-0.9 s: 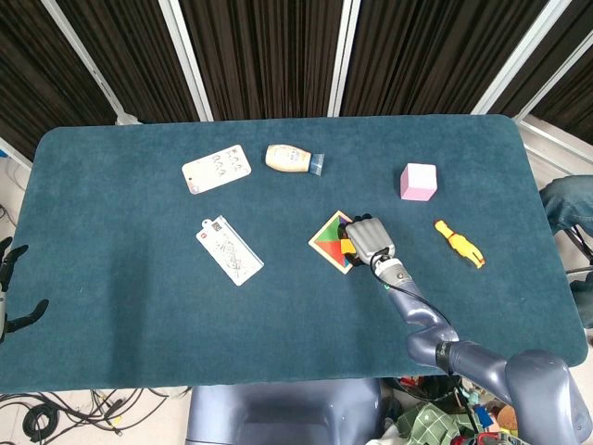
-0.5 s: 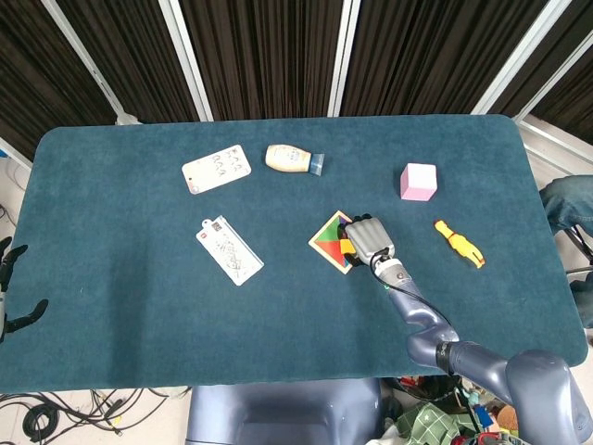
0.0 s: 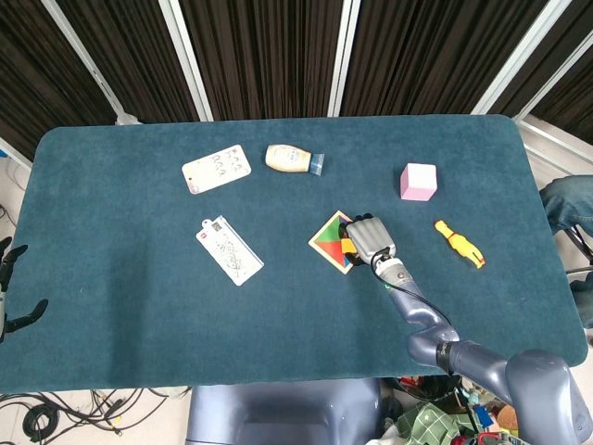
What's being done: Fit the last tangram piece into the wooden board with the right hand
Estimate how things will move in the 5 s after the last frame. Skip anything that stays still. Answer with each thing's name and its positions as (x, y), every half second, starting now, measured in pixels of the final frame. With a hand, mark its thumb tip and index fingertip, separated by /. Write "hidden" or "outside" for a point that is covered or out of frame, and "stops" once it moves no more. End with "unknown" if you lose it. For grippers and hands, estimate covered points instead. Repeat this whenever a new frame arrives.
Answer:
right robot hand: (348, 254)/(343, 236) (348, 254)/(343, 236) (348, 255)/(341, 235) (348, 255)/(339, 234) (346, 255)/(337, 233) (341, 257)/(331, 234) (337, 261)/(327, 239) (340, 265)/(330, 243) (343, 265)/(332, 243) (343, 263)/(333, 240) (394, 264)/(388, 230)

